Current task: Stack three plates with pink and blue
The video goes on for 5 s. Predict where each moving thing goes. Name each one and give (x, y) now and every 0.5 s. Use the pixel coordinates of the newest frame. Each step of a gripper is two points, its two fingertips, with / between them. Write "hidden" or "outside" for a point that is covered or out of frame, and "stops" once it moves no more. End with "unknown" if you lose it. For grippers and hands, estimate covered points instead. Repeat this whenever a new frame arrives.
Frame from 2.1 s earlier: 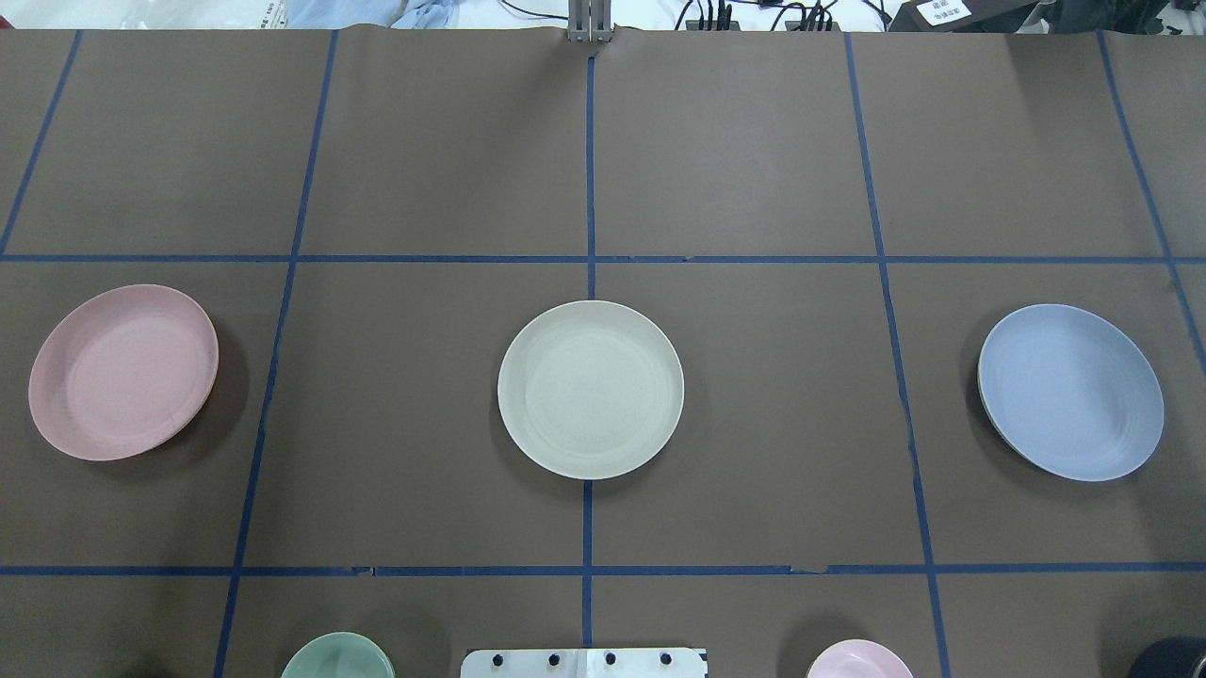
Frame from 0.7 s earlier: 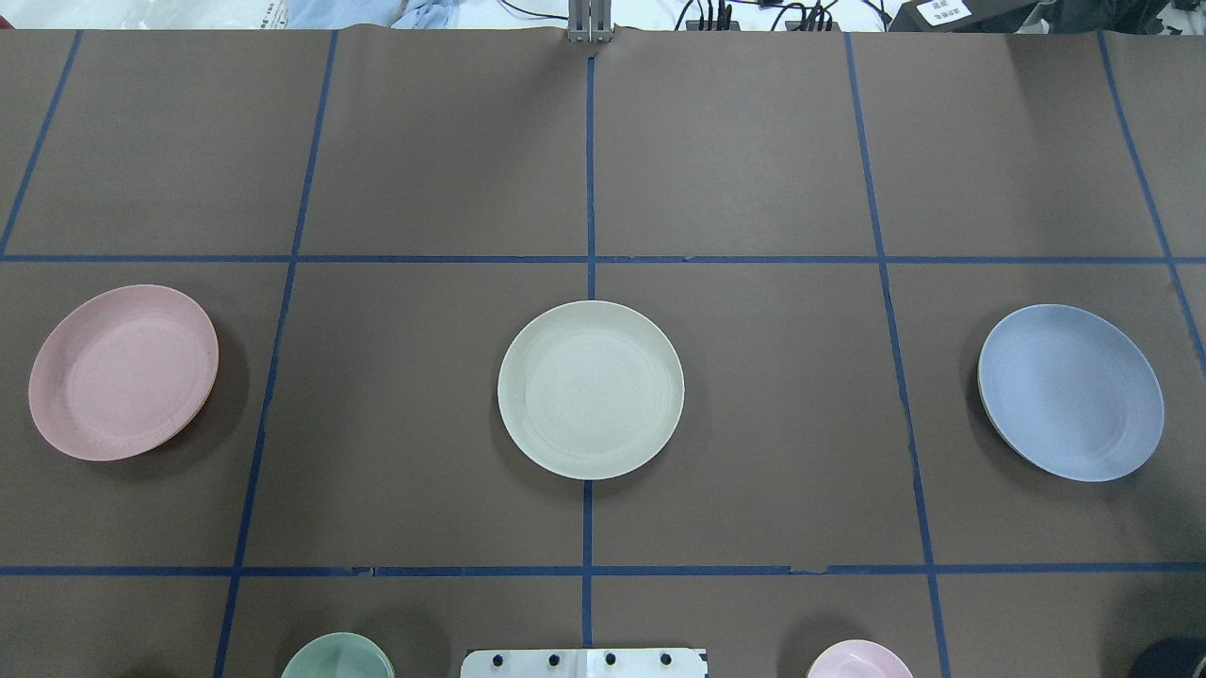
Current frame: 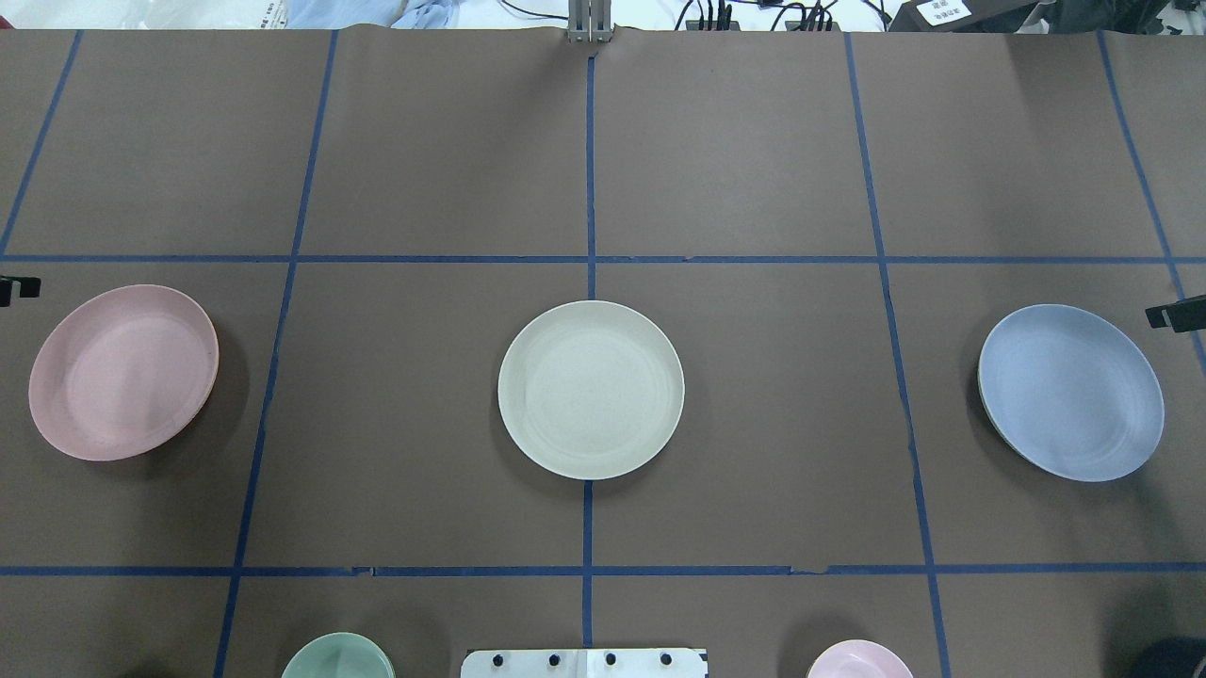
pink plate: (124, 371) (124, 371) (124, 371) (152, 375) (194, 365) (336, 335) (515, 361) (573, 375) (582, 380) (590, 385) (592, 386)
robot's left gripper: outside/(41, 291) (40, 334)/(92, 341) (48, 346)/(87, 351) (74, 346)/(77, 347) (111, 335)/(114, 336) (230, 308)/(233, 308) (439, 350)/(442, 349) (494, 387)/(497, 387) (506, 379)/(509, 378) (487, 373)/(516, 366) (412, 326)/(480, 329)
robot's right gripper: (1154, 318)/outside (1154, 319)/outside (1154, 319)/outside (1154, 320)/outside (1154, 320)/outside (1158, 325)/outside (1162, 330)/outside (1163, 331)/outside (1163, 330)/outside (1163, 330)/outside (1165, 341)/outside

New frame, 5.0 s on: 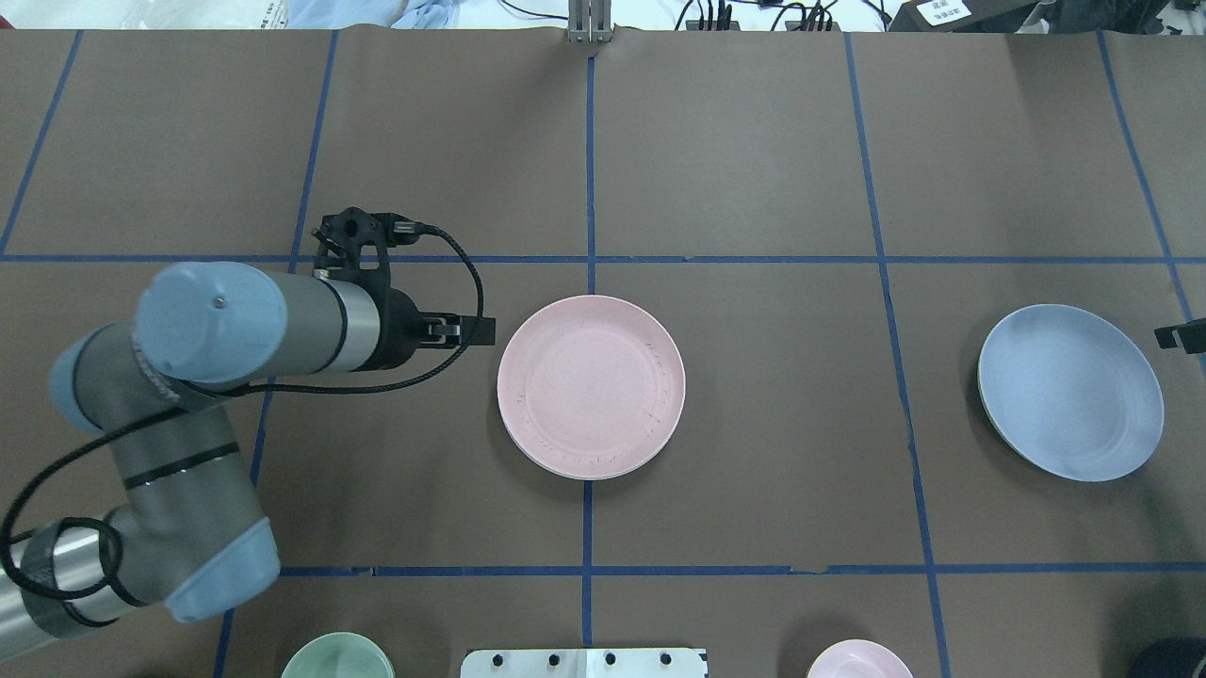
blue plate: (1070, 392) (1070, 392) (1070, 392) (1070, 392) (1055, 389) (1027, 383) (916, 304) (783, 293) (665, 332) (602, 365) (595, 370)
robot's left gripper: (412, 326)/(480, 329) (210, 258)/(272, 290) (150, 240)/(213, 277) (150, 240)/(212, 276) (149, 240)/(212, 276) (143, 236)/(206, 272) outside/(65, 217) outside outside outside outside
robot's right gripper: (1165, 341)/outside (1189, 367)/outside (1170, 384)/outside (1145, 394)/(1197, 389) (1143, 392)/(1167, 391) (1123, 372)/(1126, 372) (1002, 287)/(1004, 287) (862, 287)/(864, 287) (745, 326)/(747, 326) (688, 372)/(691, 372) (685, 375)/(688, 375)

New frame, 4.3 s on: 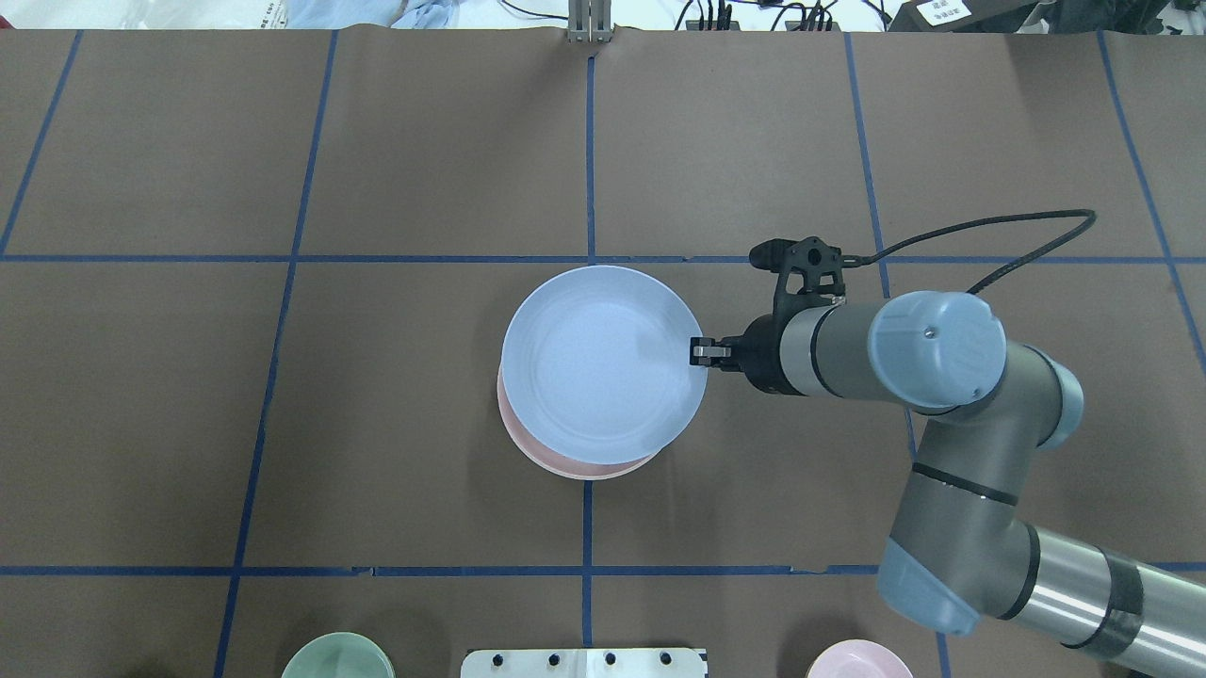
blue plate: (605, 363) (598, 368) (590, 373) (585, 377) (588, 383) stops
robot's right gripper: (701, 356)/(704, 356) (687, 377)/(690, 377) (673, 367)/(676, 367) (672, 359)/(695, 360) (693, 338)/(766, 338) (848, 261)/(919, 248) (1126, 242)/(1190, 220) outside outside outside outside

